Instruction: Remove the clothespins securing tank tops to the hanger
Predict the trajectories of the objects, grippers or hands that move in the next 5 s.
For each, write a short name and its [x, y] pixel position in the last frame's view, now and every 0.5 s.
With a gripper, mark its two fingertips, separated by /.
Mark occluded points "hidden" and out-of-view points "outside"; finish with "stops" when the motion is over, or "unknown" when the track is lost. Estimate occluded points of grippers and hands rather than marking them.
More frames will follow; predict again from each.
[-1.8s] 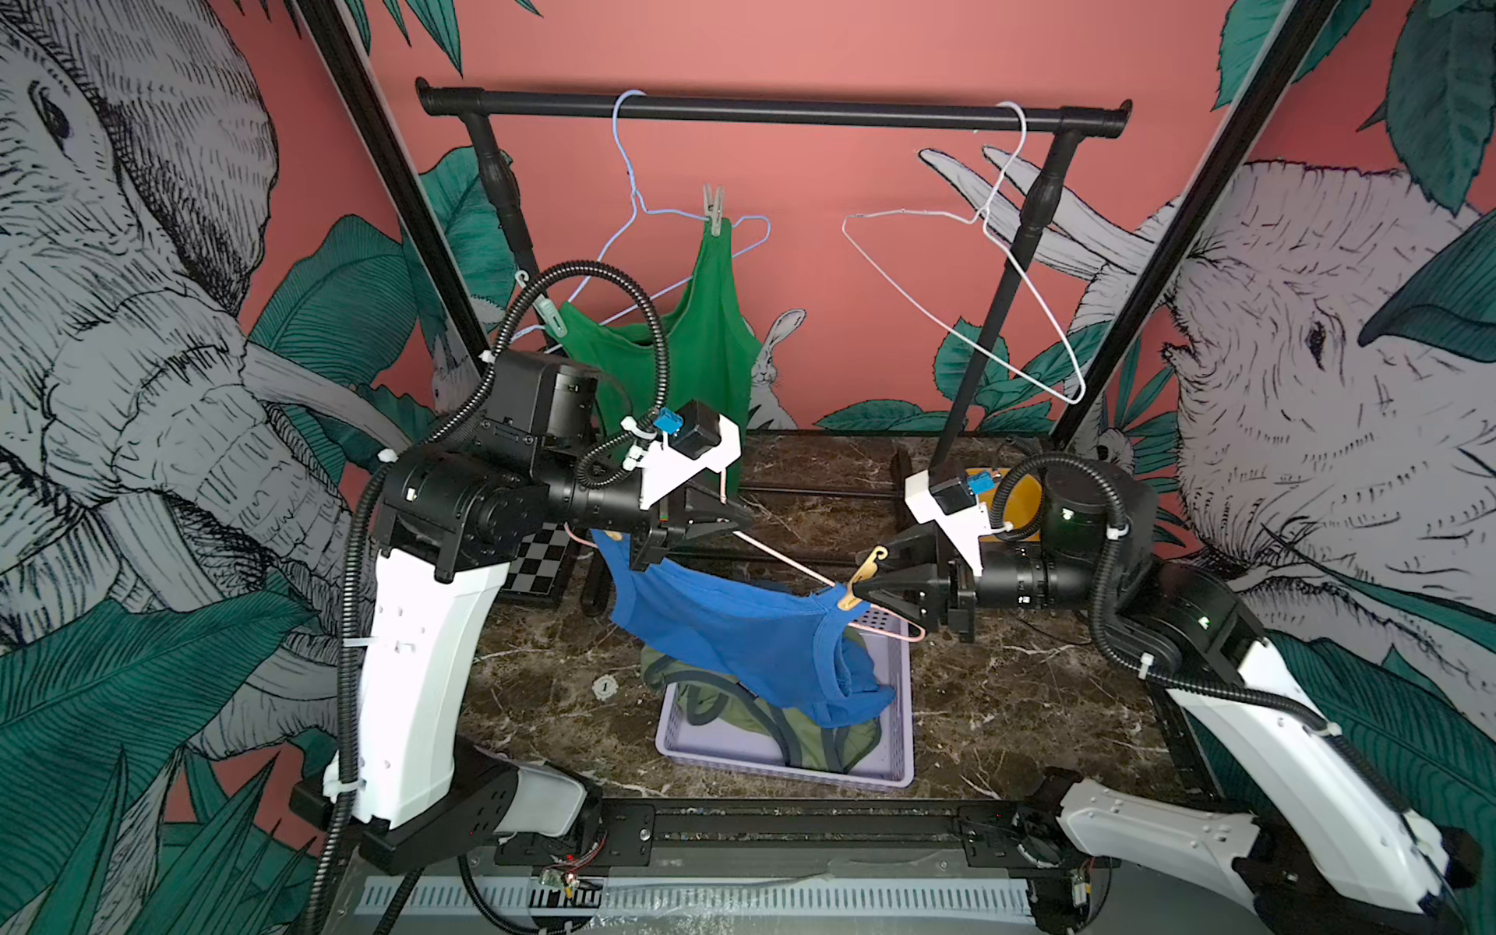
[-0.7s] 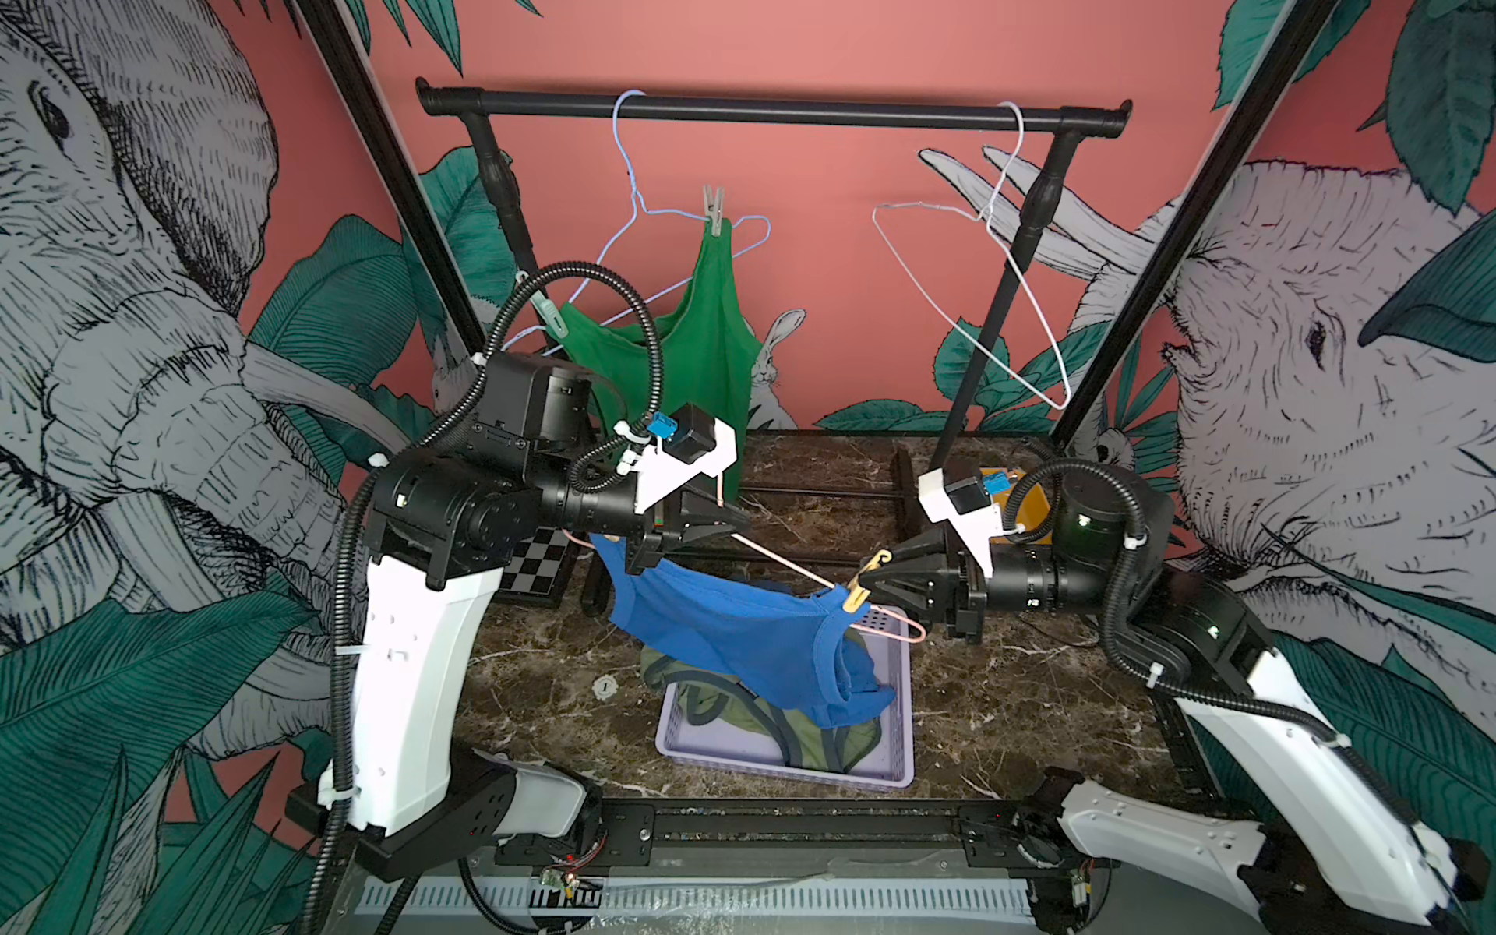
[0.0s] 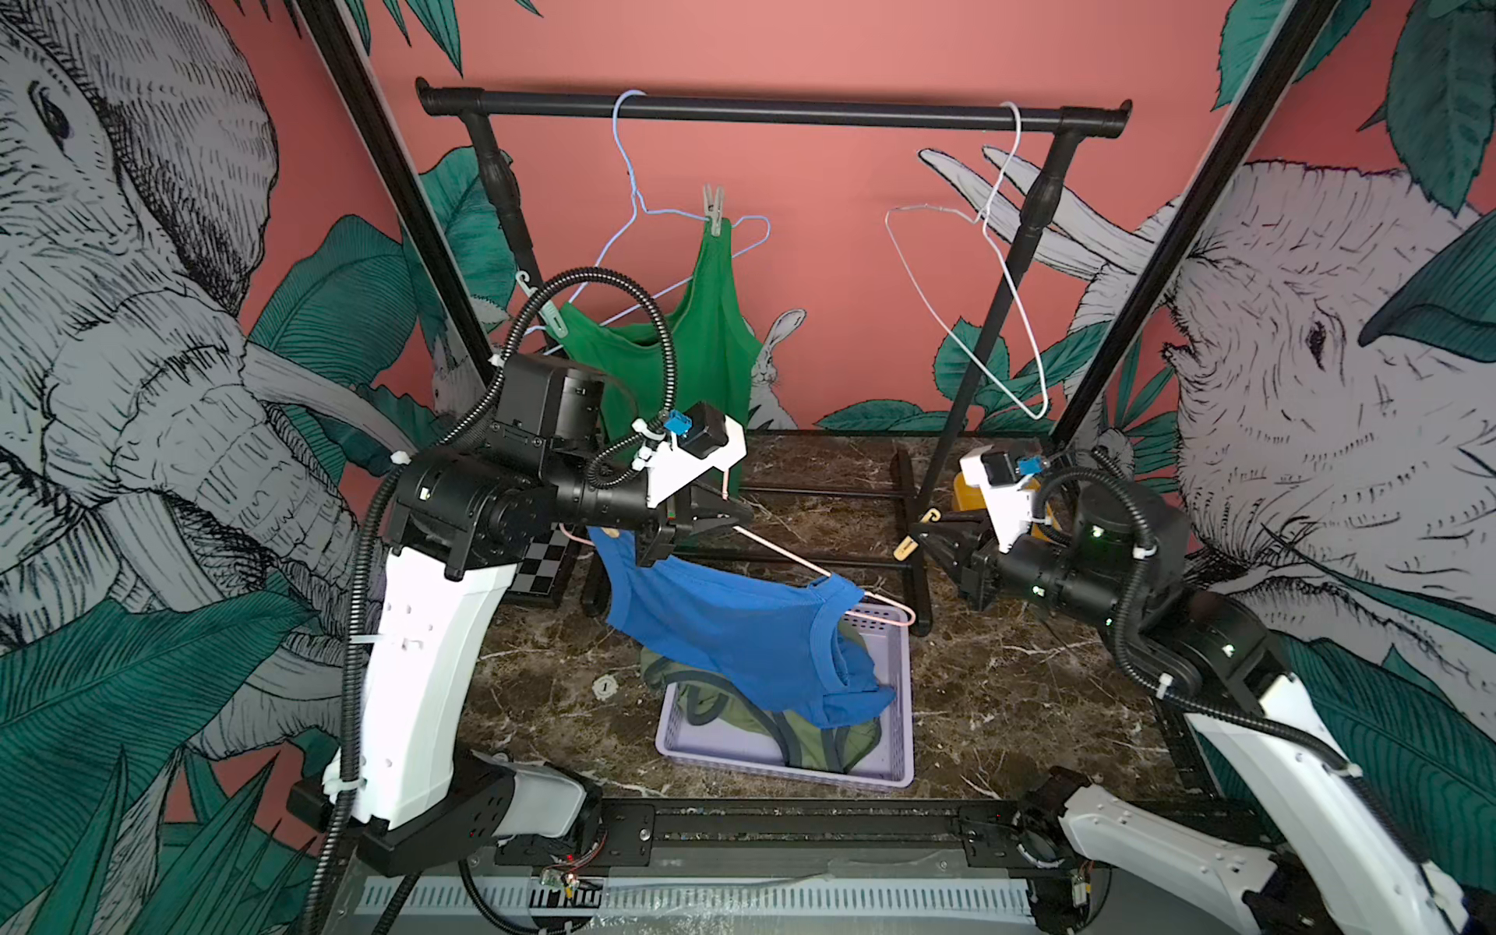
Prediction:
pink wire hanger: [736, 549] [746, 547] [753, 545] [756, 547] [763, 550] [766, 552] [769, 554] [771, 556] stops
orange clothespin: [916, 535] [970, 543] [1012, 549] [1007, 551] [1007, 559] hidden hidden hidden hidden hidden hidden
orange clothespin: [603, 517] [613, 519] [619, 521] [624, 522] [632, 526] [638, 527] [644, 528] [647, 528] [647, 530] [647, 531] hidden
left gripper: [757, 512]/[757, 519] [764, 509]/[764, 516] [769, 507]/[769, 514] [770, 507]/[770, 514] [775, 508]/[775, 515] [780, 511]/[780, 518] [784, 514]/[784, 521] [787, 514]/[787, 523] [790, 514]/[790, 524] [792, 512]/[790, 526] [774, 505]/[763, 553]
right gripper: [916, 528]/[914, 538] [972, 534]/[969, 543] [1014, 538]/[1012, 547] [1008, 530]/[1004, 541] [1004, 529]/[996, 549] [975, 531]/[971, 556] [945, 533]/[947, 564] [848, 537]/[836, 574] [826, 544]/[814, 571] [811, 555]/[807, 566] [816, 551]/[815, 561]

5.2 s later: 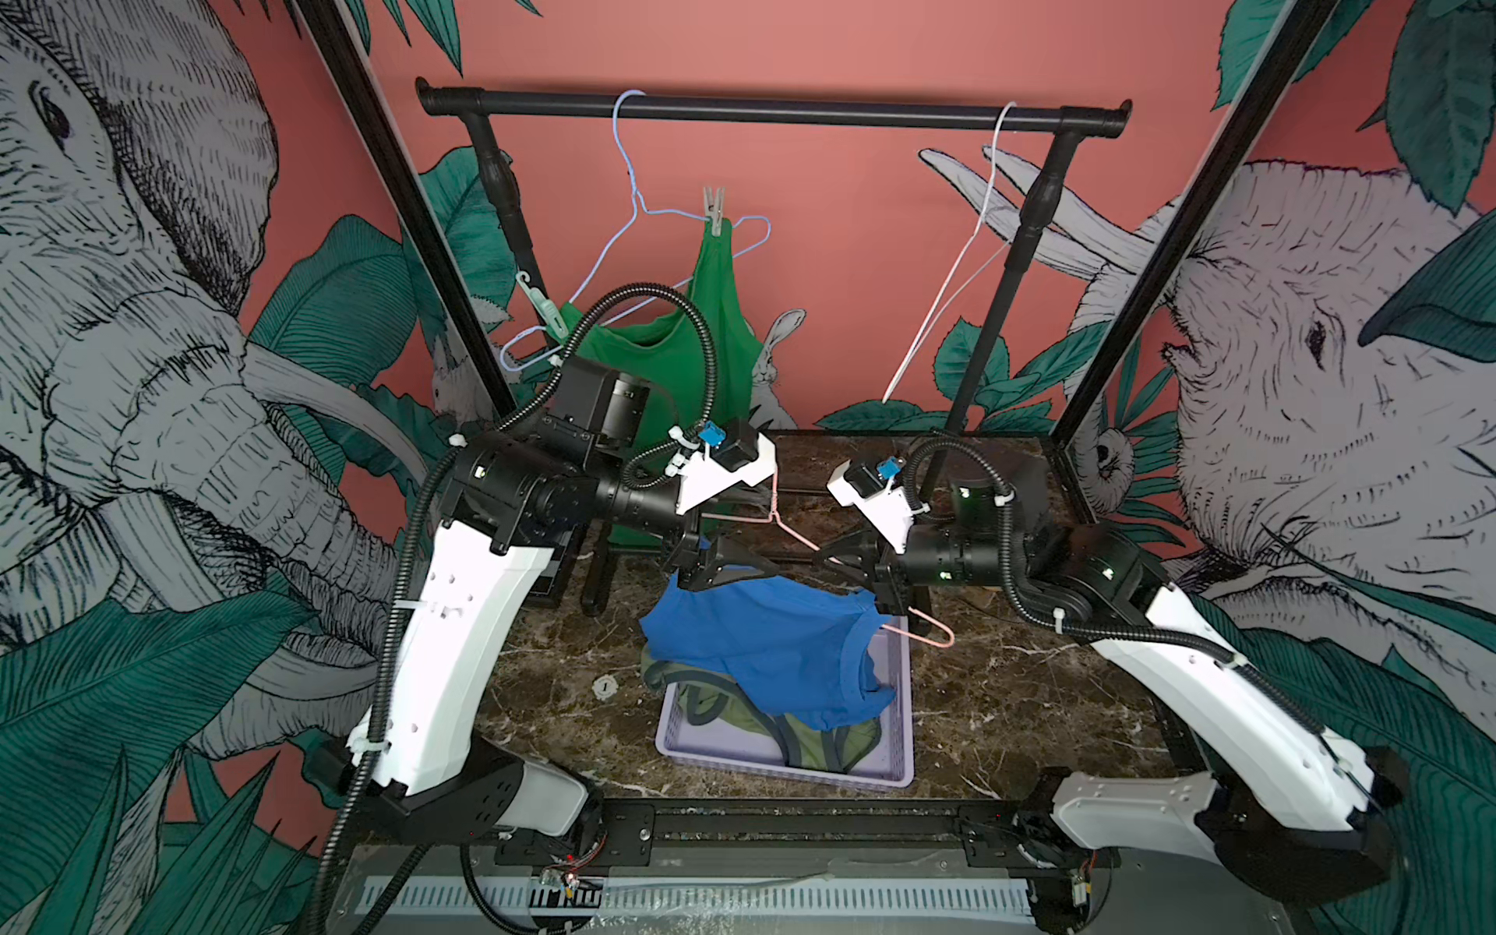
pink wire hanger: [783, 556] [823, 568] [889, 593] [906, 603] [900, 598] [901, 595] [865, 600] [804, 612] [773, 634] [779, 645] [781, 657]
blue tank top: [774, 645] [795, 643] [843, 657] [859, 664] [858, 664] [858, 663] [838, 665] [804, 670] [784, 679] stops
orange clothespin: hidden [699, 526] [746, 543] [755, 545] [746, 540] [741, 548] [735, 550] [729, 548] [738, 545] [763, 533] [782, 527]
left gripper: [767, 503]/[753, 563] [734, 542]/[729, 622] [742, 534]/[732, 609] [758, 517]/[749, 585] [767, 514]/[760, 573] [765, 535]/[761, 561] [761, 545]/[758, 554] [754, 541]/[752, 550] [761, 536]/[759, 545] [785, 516]/[783, 525] [801, 507]/[798, 517]
right gripper: [818, 549]/[818, 559] [860, 561]/[860, 570] [931, 594]/[931, 603] [954, 606]/[954, 615] [947, 603]/[947, 612] [948, 597]/[948, 606] [906, 598]/[905, 608] [835, 602]/[833, 611] [799, 622]/[796, 630] [816, 612]/[811, 628] [837, 557]/[827, 591]

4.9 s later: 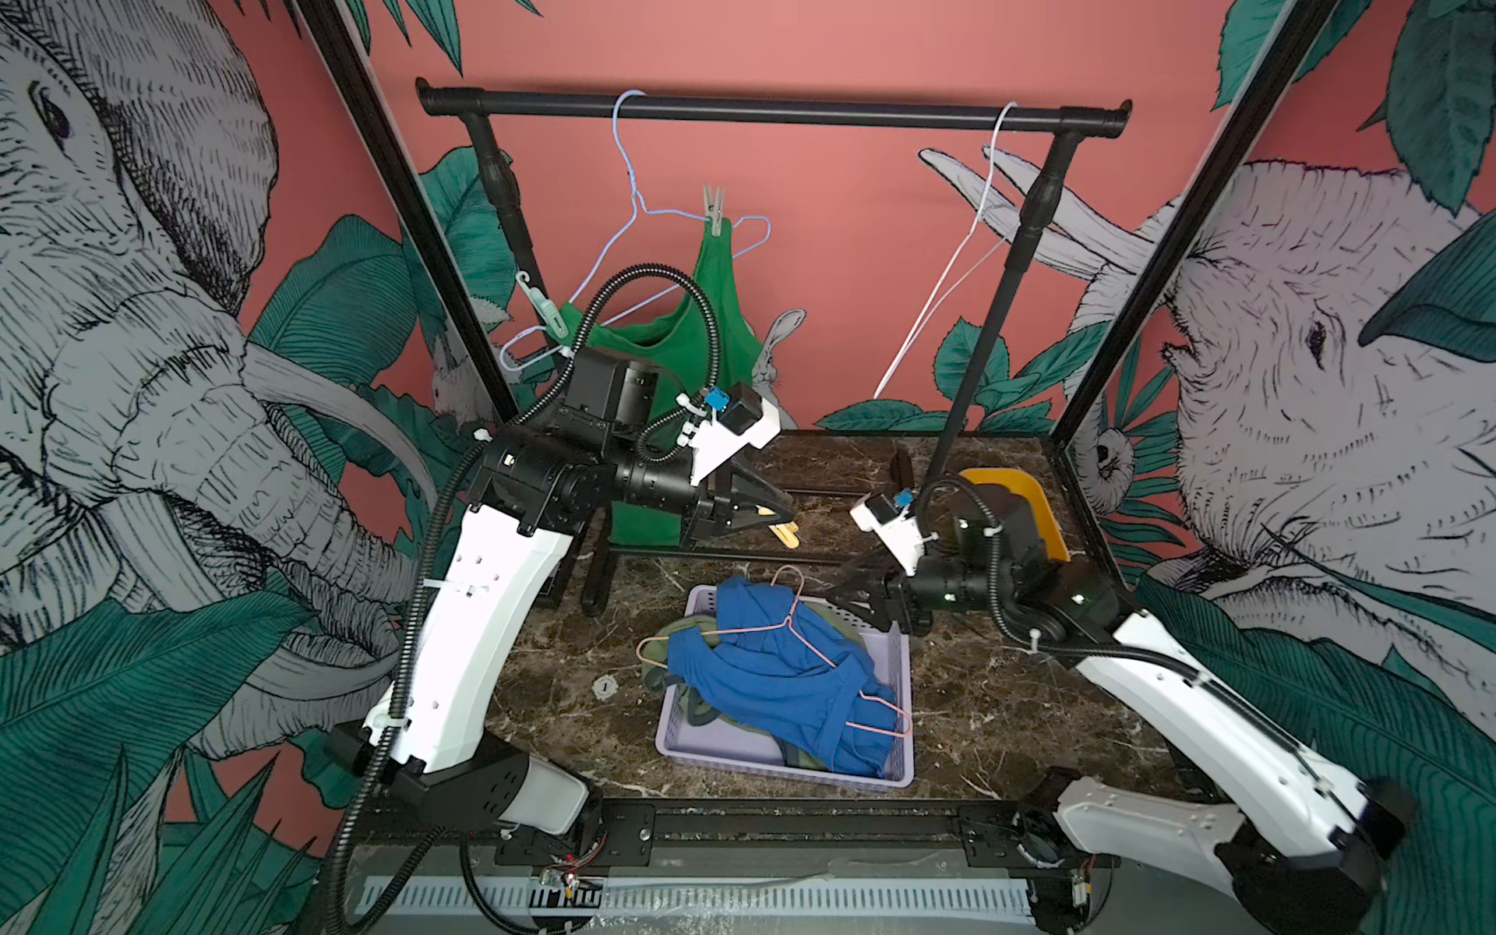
orange clothespin: [778, 526] [792, 528] [795, 526] [795, 526] [797, 526] [809, 531] [850, 542] [937, 545] [995, 536] [1000, 547] [1005, 557]
left gripper: [797, 507]/[795, 517] [811, 507]/[806, 517] [813, 507]/[809, 517] [813, 507]/[809, 517] [813, 507]/[809, 517] [800, 472]/[803, 518] [778, 447]/[790, 515] [760, 476]/[770, 545] [749, 523]/[746, 588] [750, 539]/[749, 600] [752, 554]/[752, 613]
right gripper: [837, 570]/[825, 601] [837, 519]/[832, 563] [809, 514]/[806, 554] [799, 510]/[790, 549] [792, 526]/[788, 542] [808, 541]/[804, 553] [848, 559]/[846, 568] [930, 554]/[928, 564] [984, 525]/[982, 535] [993, 530]/[989, 540] [1002, 535]/[997, 546]

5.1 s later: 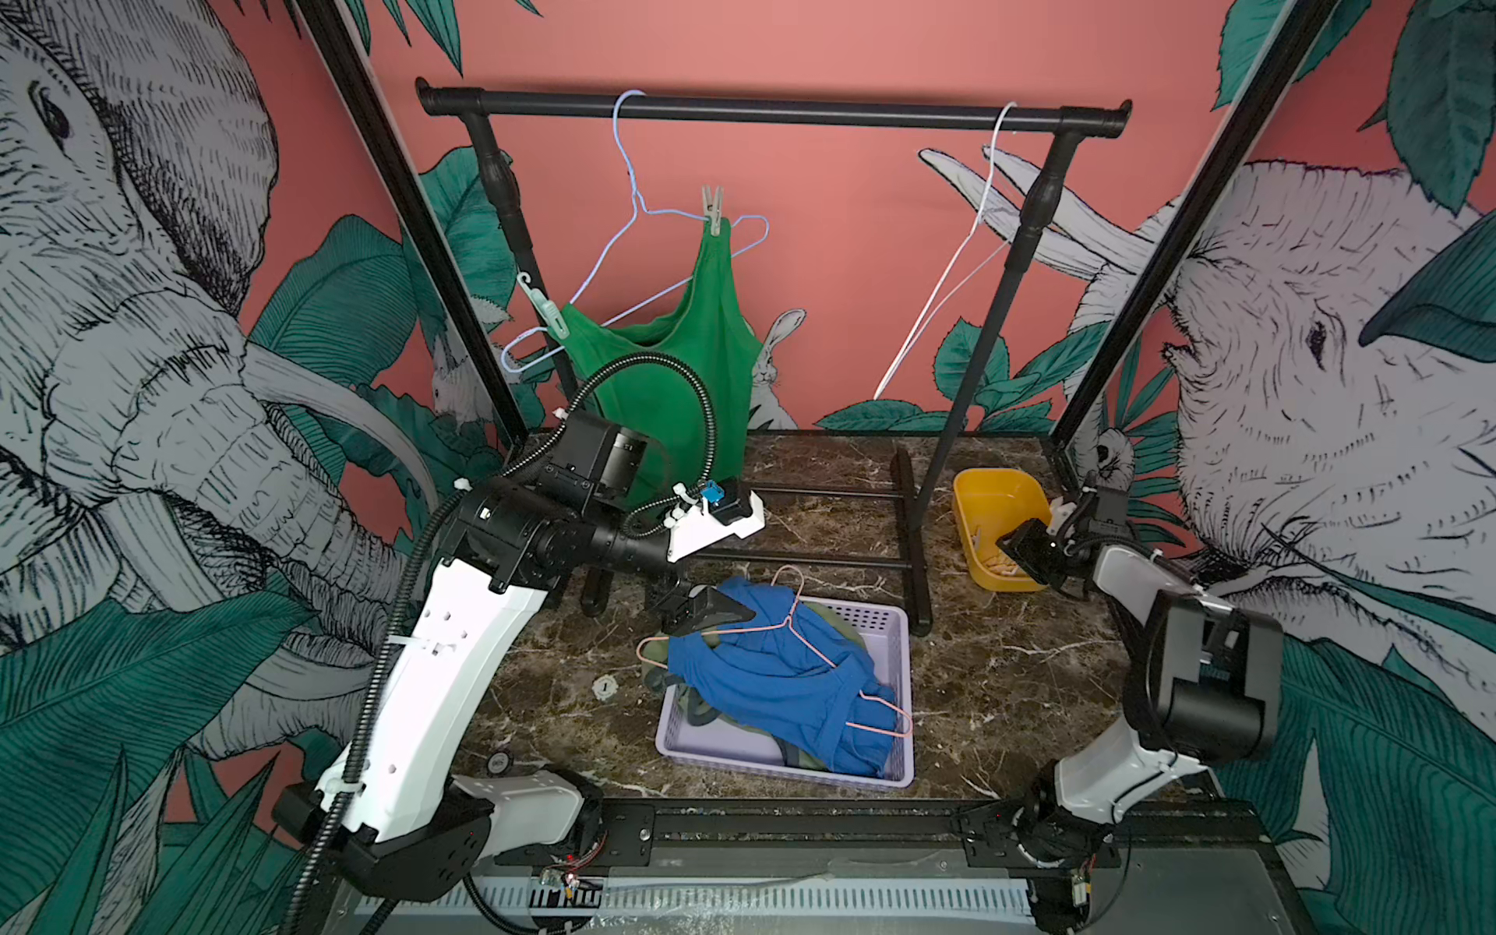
pink wire hanger: [781, 657] [781, 657] [781, 657] [781, 657] [778, 659] [794, 636] [820, 601] [820, 583] [816, 587] stops
blue tank top: [785, 680] [785, 680] [785, 680] [785, 680] [785, 680] [788, 671] [794, 657] [785, 641] stops
left gripper: [753, 556]/[753, 615] [753, 557]/[749, 615] [753, 558]/[746, 615] [753, 559]/[746, 615] [748, 563]/[741, 619] [739, 545]/[731, 597] [721, 519]/[708, 567] [738, 507]/[726, 552] [741, 508]/[734, 547] stops
right gripper: [1003, 535]/[998, 547] [920, 581]/[914, 597] [837, 627]/[830, 647] [805, 627]/[801, 648] [799, 647]/[795, 657] [819, 627]/[815, 637] [842, 593]/[839, 603] [844, 581]/[842, 590] [838, 588]/[835, 597] [830, 598]/[828, 607] [826, 596]/[823, 606]

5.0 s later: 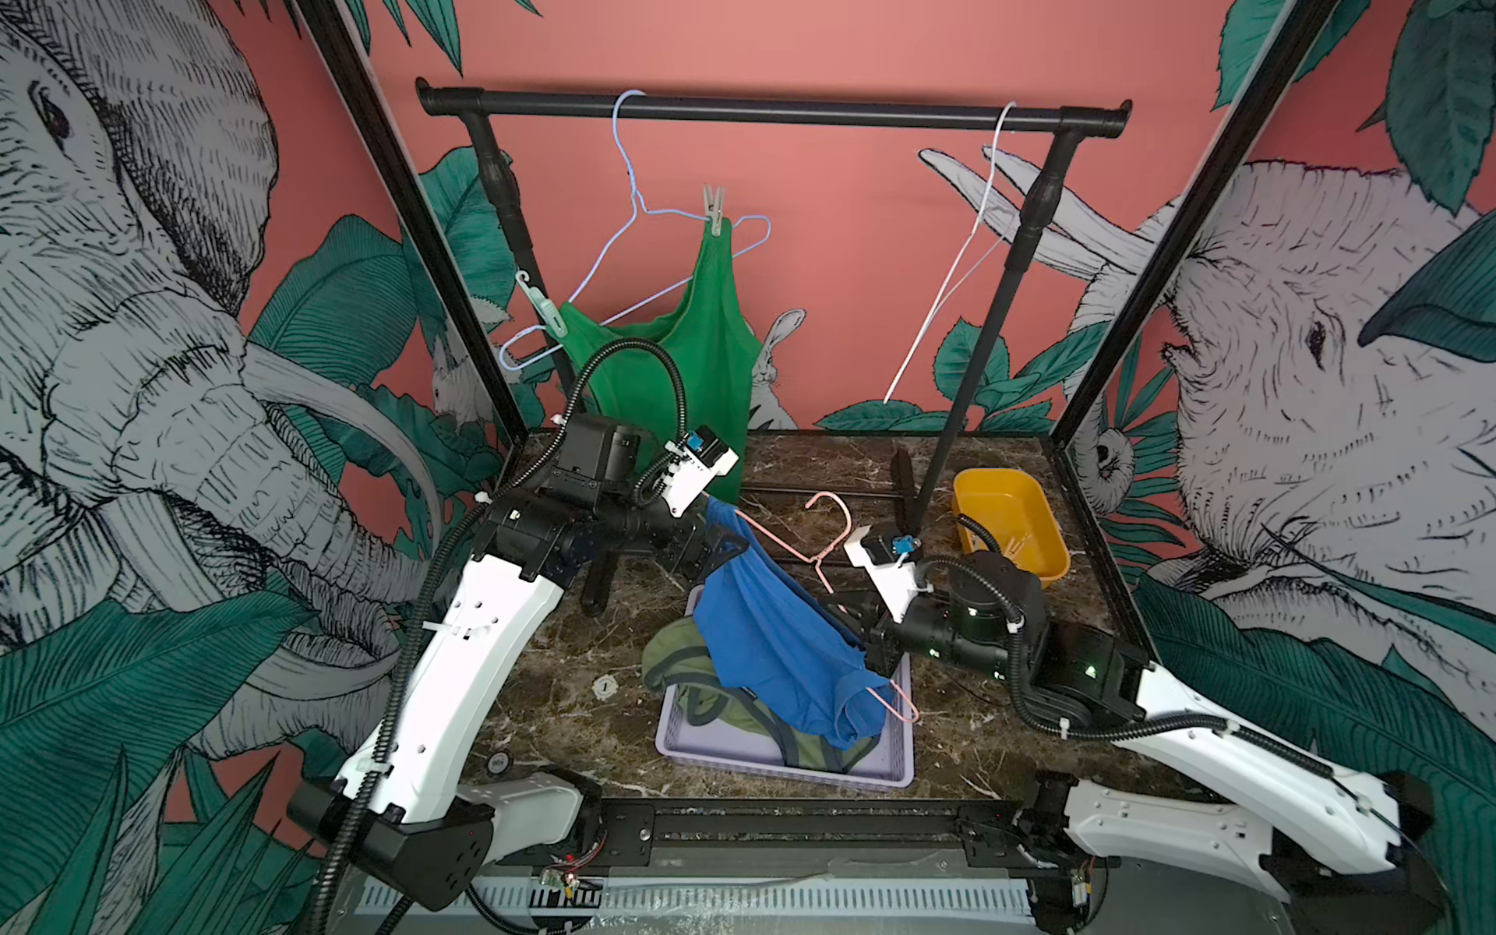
pink wire hanger: [809, 594] [802, 598] [820, 603] [832, 608] [837, 614] [827, 599] [802, 561] [780, 521] [799, 455] [809, 399] [813, 342]
left gripper: [734, 510]/[746, 547] [729, 524]/[732, 533] [712, 514]/[713, 524] [700, 507]/[700, 516] [692, 501]/[692, 510] [692, 509]/[692, 518] [703, 532]/[703, 542] [714, 558]/[714, 568] [745, 613]/[737, 633] [765, 626]/[754, 657] [756, 606]/[747, 646]
right gripper: [825, 596]/[823, 605] [816, 603]/[813, 612] [846, 612]/[844, 622] [866, 623]/[863, 632] [873, 634]/[871, 644] [863, 624]/[861, 633] [835, 588]/[833, 597] [810, 549]/[807, 558] [825, 486]/[820, 493] [834, 424]/[830, 431] [834, 351]/[830, 358]

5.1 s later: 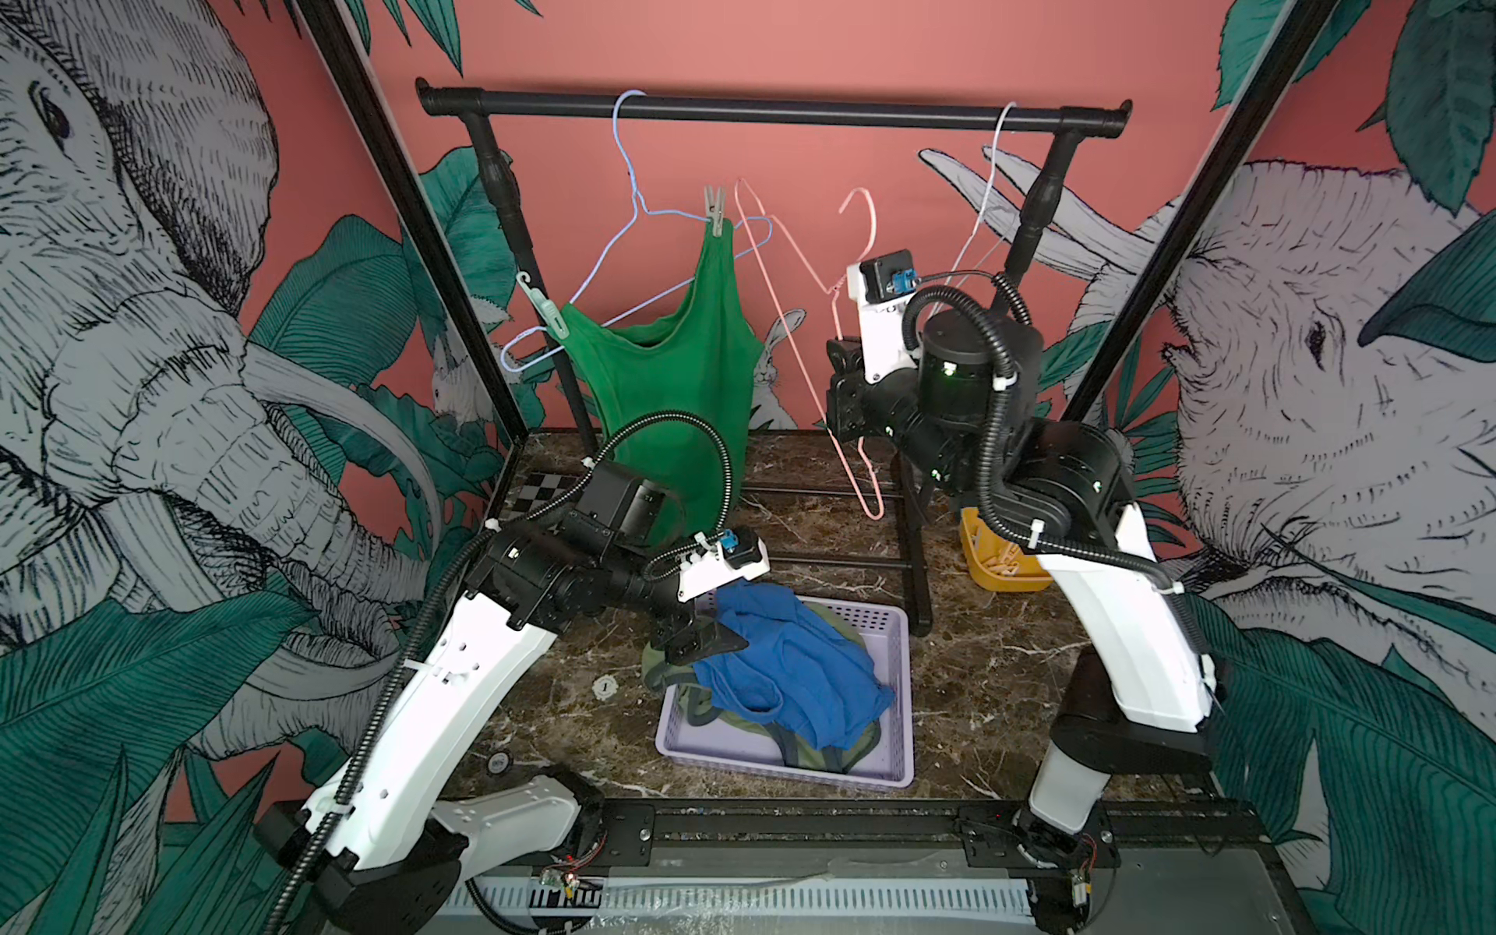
pink wire hanger: [813, 334] [823, 369] [874, 477] [844, 546] [848, 564] [834, 576] [811, 582] [816, 560] [823, 505] [833, 434] [847, 339]
left gripper: [755, 603]/[746, 645] [753, 505]/[750, 568] [753, 439]/[755, 503] [757, 481]/[757, 530] [746, 530]/[742, 564] [722, 563]/[718, 576] [704, 572]/[701, 581] [704, 542]/[704, 554] [707, 472]/[709, 488] [702, 426]/[712, 453] [685, 414]/[711, 465]
right gripper: [834, 341]/[830, 348] [834, 372]/[830, 379] [907, 491]/[905, 500] [867, 545]/[865, 555] [875, 557]/[868, 578] [900, 574]/[888, 612] [924, 600]/[912, 640] [921, 604]/[913, 628] [923, 589]/[917, 604] [913, 545]/[909, 554] [888, 457]/[884, 466]

